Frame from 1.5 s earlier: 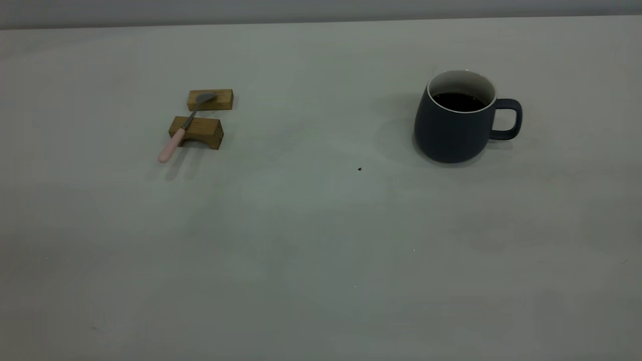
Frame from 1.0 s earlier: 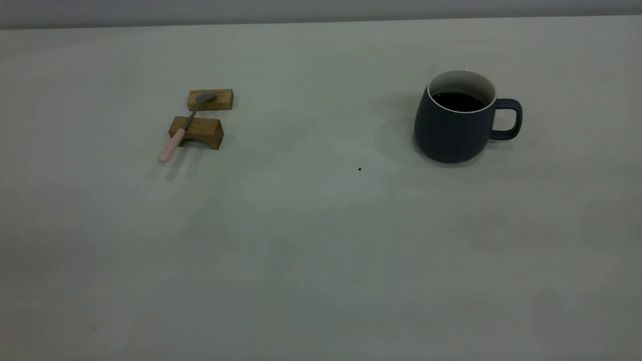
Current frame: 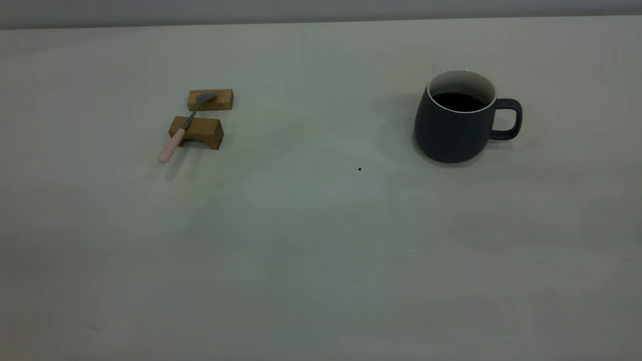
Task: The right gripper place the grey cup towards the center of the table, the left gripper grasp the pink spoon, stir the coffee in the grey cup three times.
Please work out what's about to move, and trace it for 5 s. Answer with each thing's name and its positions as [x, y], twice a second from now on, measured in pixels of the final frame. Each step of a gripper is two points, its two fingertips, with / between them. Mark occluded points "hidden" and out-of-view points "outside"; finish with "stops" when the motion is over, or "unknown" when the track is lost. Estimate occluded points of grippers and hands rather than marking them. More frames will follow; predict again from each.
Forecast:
dark grey cup of coffee: [462, 116] [462, 116] [462, 116] [462, 116] [462, 116] [450, 115] [376, 116] [345, 115] [327, 113] stops
robot's right gripper: outside outside outside [559, 83]/[567, 57] [524, 116]/[520, 91] [488, 128]/[484, 102] [410, 128]/[409, 100] [361, 115]/[365, 87] [374, 20]/[404, 18] outside outside

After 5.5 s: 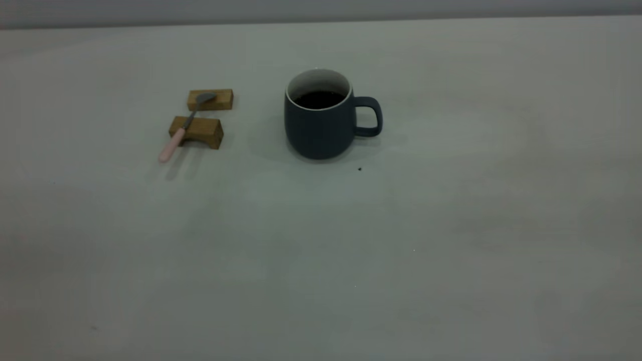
pink-handled spoon: [186, 127] [186, 127] [186, 127] [186, 127] [186, 127] [186, 127] [186, 127] [186, 127] [186, 127] [189, 118] [197, 41]
robot's left gripper: outside outside outside outside outside [6, 86]/[59, 84] [104, 120]/[147, 120] [136, 152]/[176, 154] [165, 156]/[195, 158] [177, 153]/[186, 153] [196, 61]/[206, 56]

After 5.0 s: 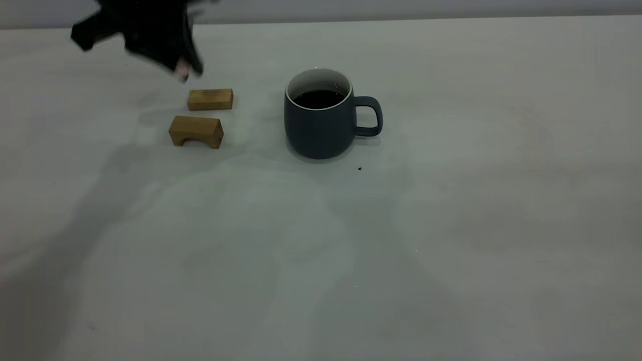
pink-handled spoon: [193, 44] [244, 4] [284, 12] [308, 32] [332, 52] [333, 62] [342, 69] [333, 68] [318, 63] [326, 70] [333, 76]
robot's left gripper: [190, 70]/[200, 66] outside outside outside [368, 33]/[365, 28] [347, 33]/[343, 28] [370, 33]/[367, 28] [336, 59]/[335, 54] [357, 41]/[353, 36] [340, 63]/[339, 58] [340, 44]/[337, 39]

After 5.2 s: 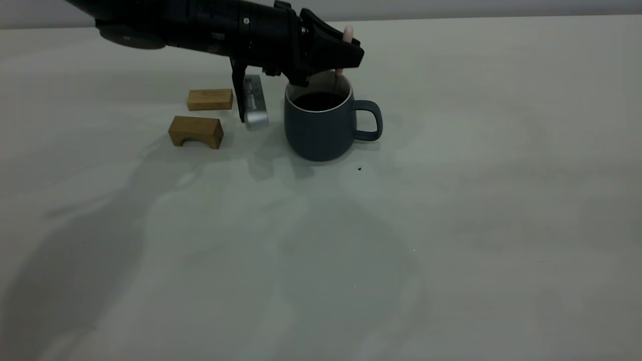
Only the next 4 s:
pink-handled spoon: [337, 79] [339, 91] [338, 96] [336, 88] [337, 90] stops
robot's left gripper: [359, 57]/[356, 52] [363, 69]/[361, 63] [351, 94]/[354, 70] [200, 93]/[242, 65] outside outside outside outside outside

